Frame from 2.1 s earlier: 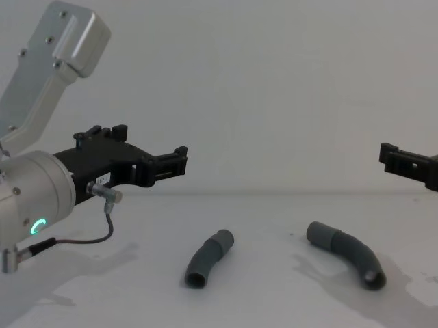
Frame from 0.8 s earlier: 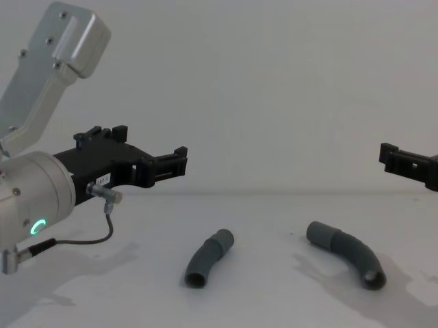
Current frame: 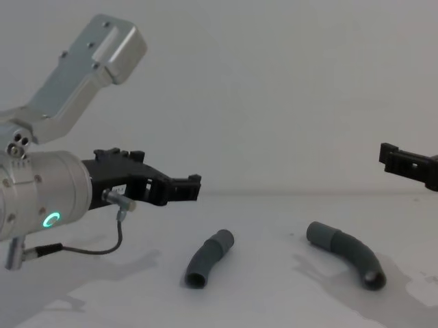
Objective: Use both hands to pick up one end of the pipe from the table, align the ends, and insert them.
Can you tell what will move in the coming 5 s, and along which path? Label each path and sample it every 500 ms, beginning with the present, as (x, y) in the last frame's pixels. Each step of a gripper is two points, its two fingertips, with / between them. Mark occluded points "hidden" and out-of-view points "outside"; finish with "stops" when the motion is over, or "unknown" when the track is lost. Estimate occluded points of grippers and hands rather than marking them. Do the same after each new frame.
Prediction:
gray hose with white connector: (209, 256) (209, 256) (209, 256) (209, 256) (209, 256) (209, 256) (204, 253) (198, 251) stops
robot's left gripper: (143, 155)/(197, 180) (154, 182)/(205, 207) (163, 196)/(213, 222) (171, 207)/(220, 232) (177, 217)/(225, 242) (182, 225)/(231, 248) (193, 230)/(228, 245) (203, 234)/(220, 241) stops
robot's right gripper: (384, 151)/outside (384, 151)/outside (384, 151)/outside (384, 151)/outside (384, 151)/outside (384, 151)/outside (384, 151)/outside (384, 151)/outside (384, 151)/outside (378, 158)/outside (358, 187)/(413, 167)

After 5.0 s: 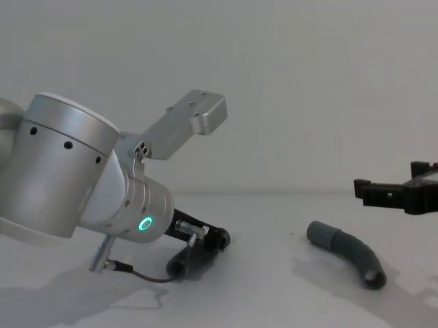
robot's right gripper: (358, 187)/(413, 167) (352, 201)/(401, 180) (343, 214)/(388, 194) (335, 232)/(378, 210) (328, 242)/(369, 220) (323, 253)/(364, 232) (323, 256)/(364, 238) (323, 257)/(365, 241) (327, 256)/(361, 243) (337, 252)/(352, 246) (340, 251)/(351, 247)

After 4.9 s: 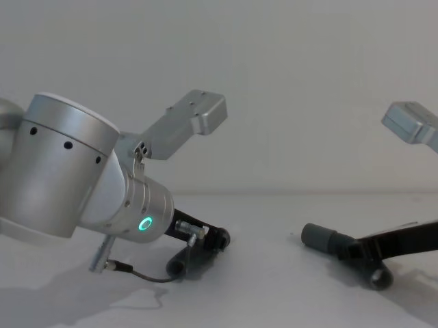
gray hose with white connector: (199, 251) (199, 251) (206, 224) (216, 198) (224, 181) (238, 172) (253, 171) (251, 182) (249, 193) (255, 199) (256, 199)
gray hose with gray socket: (350, 252) (350, 252) (352, 229) (373, 210) (399, 208) (410, 208) (414, 206) (416, 207) (415, 210) (412, 211) (410, 209)
robot's left gripper: (203, 234)/(220, 241) (203, 234)/(220, 241) (210, 213)/(227, 221) (221, 174)/(238, 183) (229, 162)/(244, 172) (244, 152)/(258, 163) (267, 149)/(278, 163) (262, 161)/(271, 177) (262, 172)/(270, 189) (268, 177)/(275, 195) (268, 177)/(276, 194)
robot's right gripper: (340, 251)/(351, 247) (339, 252)/(351, 248) (338, 236)/(349, 230) (359, 205)/(369, 197) (392, 214)/(399, 204) (405, 215)/(409, 203) (408, 211)/(410, 198) (410, 215)/(411, 200) (409, 219)/(410, 204) (405, 220)/(405, 206) (404, 218)/(404, 204)

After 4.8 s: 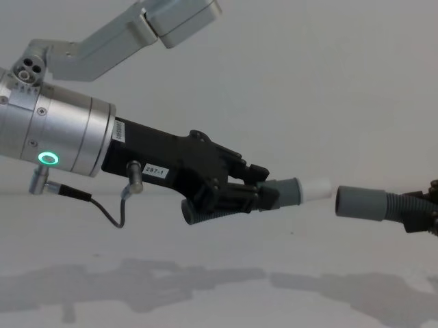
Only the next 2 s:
gray hose with white connector: (255, 199) (257, 200) (259, 202) (262, 208) (266, 214)
gray hose with gray socket: (411, 210) (410, 206) (407, 200) (403, 200) (398, 200)
robot's left gripper: (268, 177)/(275, 194) (270, 178)/(277, 195) (270, 180)/(278, 198) (269, 179)/(277, 196) (279, 186)/(286, 204)
robot's right gripper: (404, 220)/(404, 205) (403, 216)/(404, 202) (399, 210)/(400, 196) (395, 207)/(395, 193) (390, 206)/(391, 192)

